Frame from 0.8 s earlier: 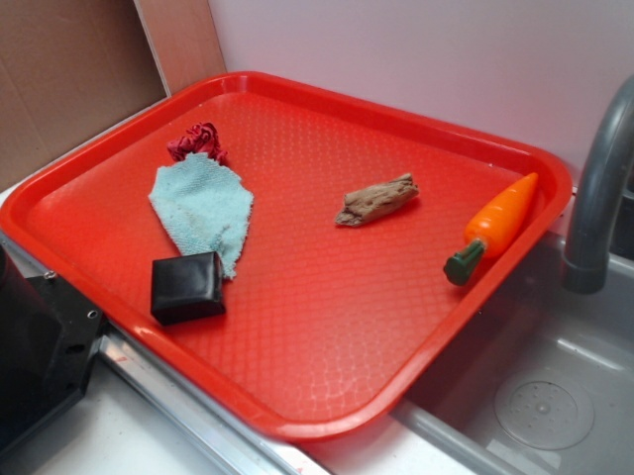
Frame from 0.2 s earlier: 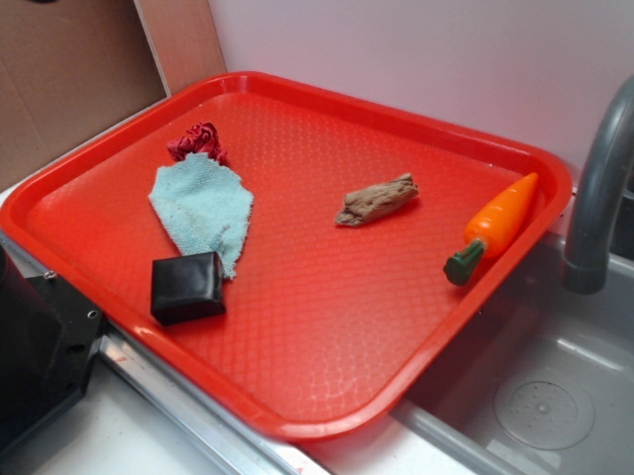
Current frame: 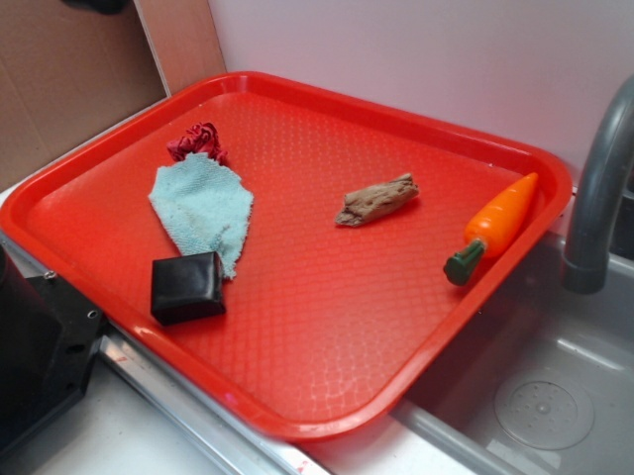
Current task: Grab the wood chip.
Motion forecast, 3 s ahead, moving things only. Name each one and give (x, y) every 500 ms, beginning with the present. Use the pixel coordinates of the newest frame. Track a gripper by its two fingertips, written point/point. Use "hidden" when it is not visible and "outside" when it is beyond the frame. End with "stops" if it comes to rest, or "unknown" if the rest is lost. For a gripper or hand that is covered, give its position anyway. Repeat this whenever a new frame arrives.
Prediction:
brown wood chip: (377, 200) (377, 200) (377, 200) (377, 200) (356, 180) (330, 156) (303, 132)
black robot gripper: (48, 0)/(99, 10) (154, 48)/(210, 67) (230, 118)/(290, 139) (307, 187)/(370, 211) (308, 185)/(362, 206) (289, 165)/(331, 180) (271, 145)/(300, 155)

